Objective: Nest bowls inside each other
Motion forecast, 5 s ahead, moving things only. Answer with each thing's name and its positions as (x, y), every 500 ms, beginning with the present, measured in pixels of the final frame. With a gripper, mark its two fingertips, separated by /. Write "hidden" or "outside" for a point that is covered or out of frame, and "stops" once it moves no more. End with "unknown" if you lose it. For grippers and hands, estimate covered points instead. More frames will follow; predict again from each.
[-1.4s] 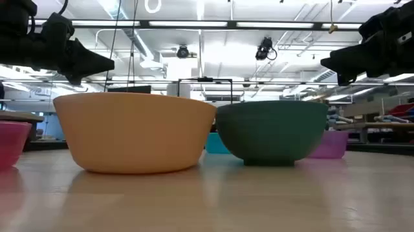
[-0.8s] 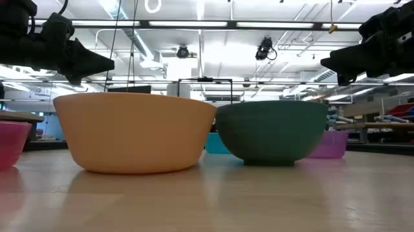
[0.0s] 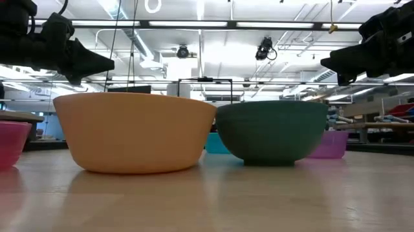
robot's left gripper: (113, 66)/(113, 63) (113, 60)/(113, 56) (109, 28)/(108, 23) (101, 12)/(100, 6) (106, 11)/(106, 6) (137, 27)/(135, 25) (115, 55)/(110, 51) (110, 52)/(105, 50) (100, 69)/(95, 69) (107, 88)/(99, 91) (135, 87)/(125, 91)
robot's right gripper: (330, 56)/(322, 62) (332, 21)/(324, 28) outside outside outside (263, 5)/(265, 12) (231, 44)/(234, 47) (173, 64)/(179, 71) (213, 85)/(217, 88) (245, 94)/(246, 96) (259, 46)/(262, 49)

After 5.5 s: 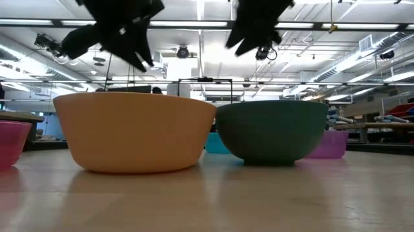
orange bowl: (135, 132) (135, 132) (135, 132) (135, 132) (136, 127) (138, 121) (140, 116) (143, 132) stops
blue-grey bowl: hidden hidden hidden hidden hidden hidden (159, 92) (144, 115) stops
dark green bowl: (272, 131) (272, 131) (272, 131) (272, 131) (272, 131) (272, 131) (272, 131) (275, 131) (275, 131) (257, 98) (234, 55)
robot's left gripper: (153, 65)/(147, 70) (171, 26)/(166, 31) (174, 15)/(170, 20) (174, 15)/(170, 20) (173, 15)/(170, 19) outside outside outside outside outside outside
robot's right gripper: (226, 49)/(234, 56) (203, 105)/(213, 111) (198, 117)/(209, 122) (194, 127)/(203, 130) (189, 116)/(189, 116) (185, 68)/(185, 68) (177, 58)/(180, 65) (226, 85)/(230, 88) (270, 110)/(273, 112) (267, 131)/(271, 132) (270, 121)/(270, 121)

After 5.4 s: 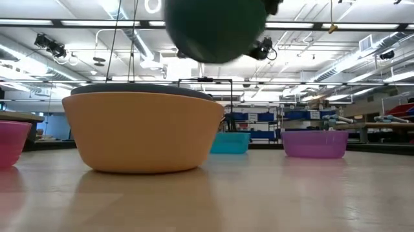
dark green bowl: (215, 21) (189, 46) (162, 71) (140, 92) stops
translucent teal bowl: (226, 143) (226, 143) (226, 143) (226, 143) (226, 143) (226, 143) (226, 143) (228, 143) (217, 126) (191, 77) (171, 48)
robot's left gripper: outside outside outside outside (119, 18)/(118, 19) (121, 21)/(120, 23) (121, 20)/(121, 22) (121, 20)/(121, 22) (122, 19)/(121, 21) (118, 24)/(118, 26) (119, 27)/(119, 30)
robot's right gripper: (216, 52)/(216, 52) (175, 71)/(175, 71) (180, 78)/(184, 87) (198, 77)/(202, 80) (230, 94)/(234, 96) (225, 110)/(230, 113) (226, 123)/(229, 123) (226, 144)/(227, 141) (220, 137)/(220, 136) (176, 50)/(176, 50) (177, 35)/(177, 35)

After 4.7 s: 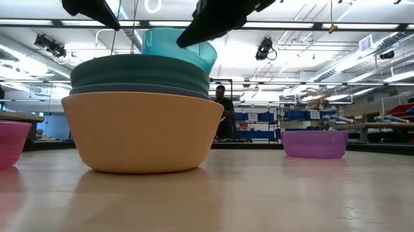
translucent teal bowl: (179, 53) (166, 45) hidden hidden hidden hidden hidden hidden hidden hidden hidden
robot's left gripper: (119, 26)/(119, 29) (119, 27)/(119, 30) (118, 30)/(118, 32) (101, 71)/(96, 73) (108, 107)/(104, 106) (98, 129)/(94, 128) (110, 145)/(107, 145) (125, 111)/(125, 111) (134, 44)/(134, 44) (133, 39)/(126, 31) (129, 24)/(117, 8)
robot's right gripper: (180, 43)/(180, 43) (174, 20)/(173, 21) outside (214, 25)/(217, 27) outside/(262, 7) (267, 29)/(271, 39) (270, 40)/(275, 49) (278, 53)/(285, 56) (293, 64)/(301, 65) (293, 63)/(301, 65) (302, 70)/(311, 71)

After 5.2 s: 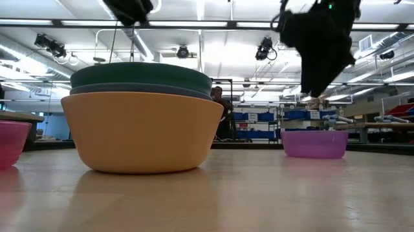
translucent purple bowl: (314, 144) (313, 144) (318, 143) (307, 122) (208, 57) hidden hidden hidden hidden hidden hidden
robot's left gripper: (144, 20)/(137, 10) (140, 5)/outside (136, 2)/outside (108, 19)/(104, 16) (85, 2)/outside outside outside outside outside outside outside
robot's right gripper: (304, 93)/(313, 97) (307, 131)/(316, 133) (309, 137)/(316, 138) (301, 139)/(301, 139) (177, 7)/(177, 7) (145, 30)/(147, 37) (190, 19)/(194, 33) outside outside outside outside

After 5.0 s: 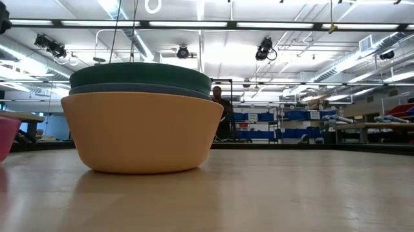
translucent pink bowl: (0, 139) (114, 23) (137, 53) hidden hidden hidden hidden hidden hidden hidden hidden
robot's left gripper: outside (108, 2)/(108, 2) (141, 32)/(137, 24) (145, 21)/(139, 8) outside outside outside outside outside (100, 18)/(98, 12) (109, 59)/(108, 56)
robot's right gripper: outside (236, 7)/(238, 16) (262, 10)/(264, 18) (262, 10)/(264, 18) outside outside outside outside outside outside (345, 19)/(332, 29)

